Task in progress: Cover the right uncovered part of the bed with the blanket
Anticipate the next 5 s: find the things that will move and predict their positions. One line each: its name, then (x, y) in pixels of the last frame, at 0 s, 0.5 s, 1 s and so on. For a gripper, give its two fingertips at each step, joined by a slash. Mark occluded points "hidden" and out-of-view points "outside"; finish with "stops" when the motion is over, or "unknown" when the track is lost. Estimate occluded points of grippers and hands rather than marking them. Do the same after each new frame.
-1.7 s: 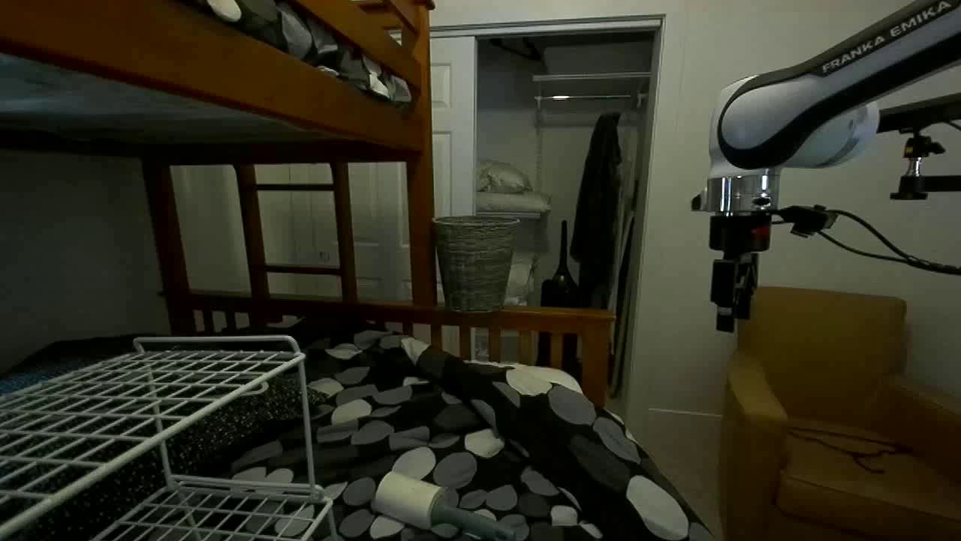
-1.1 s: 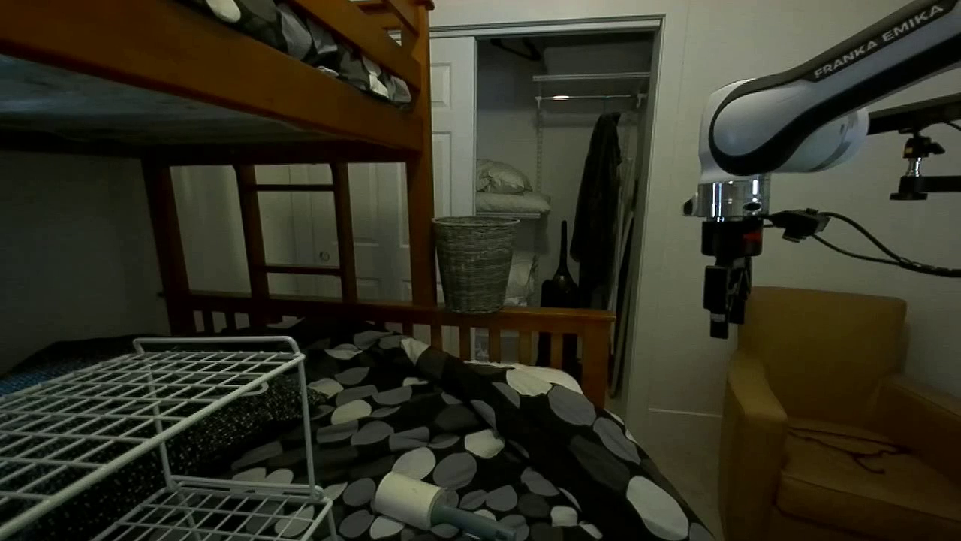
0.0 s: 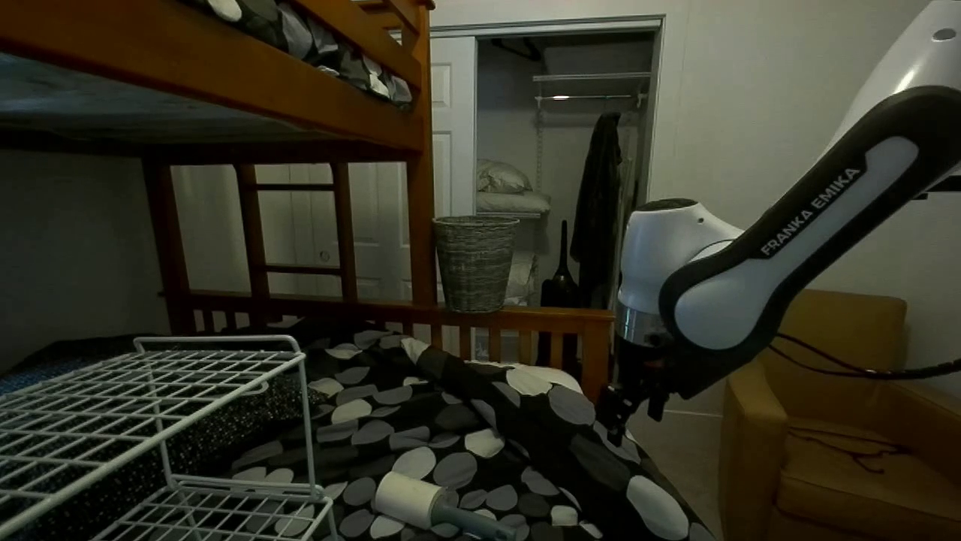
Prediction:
black blanket with gray and white dots: (443, 445) (443, 445) (443, 445) (443, 445) (443, 445) (443, 445) (444, 445) (449, 445) (460, 444) (464, 443) (469, 441)
gripper: (652, 418)/(615, 442) (656, 424)/(621, 453) (657, 454)/(622, 486) (651, 474)/(615, 508) (637, 487)/(601, 520) (623, 509)/(599, 531) (610, 506)/(607, 508) (625, 462)/(624, 463) (653, 415)/(651, 416) (656, 415)/(655, 415) (656, 396)/(655, 397)

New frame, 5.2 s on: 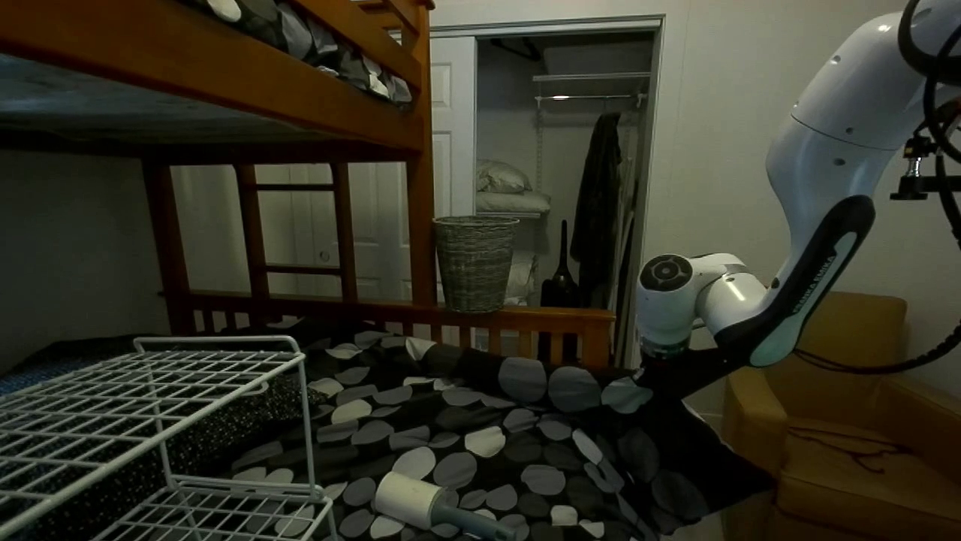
black blanket with gray and white dots: (473, 439) (477, 435) (477, 433) (475, 432) (474, 431) (470, 431) (466, 431) (462, 431) (454, 433) (440, 436) (440, 436)
gripper: (659, 386)/(658, 387) (674, 365)/(672, 365) (677, 363)/(676, 364) (677, 363)/(676, 363) (673, 351)/(672, 352) (666, 358)/(664, 358) (661, 358)/(660, 358) (658, 361)/(657, 361) (663, 357)/(651, 360) (672, 352)/(644, 360) (676, 342)/(646, 352)

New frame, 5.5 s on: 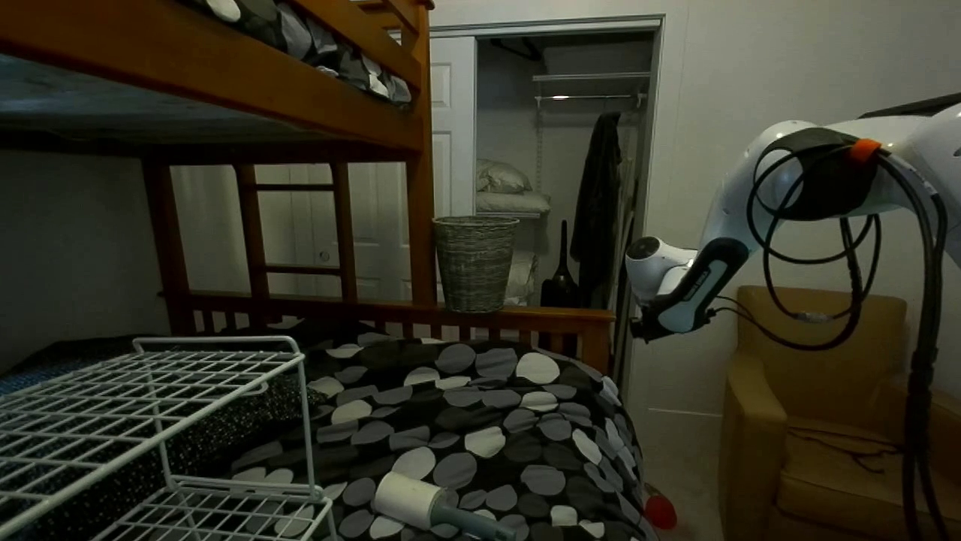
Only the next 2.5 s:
gripper: (680, 331)/(648, 341) (679, 328)/(646, 339) (662, 327)/(628, 334) (625, 312)/(589, 318) (620, 291)/(583, 298) (610, 278)/(573, 281)

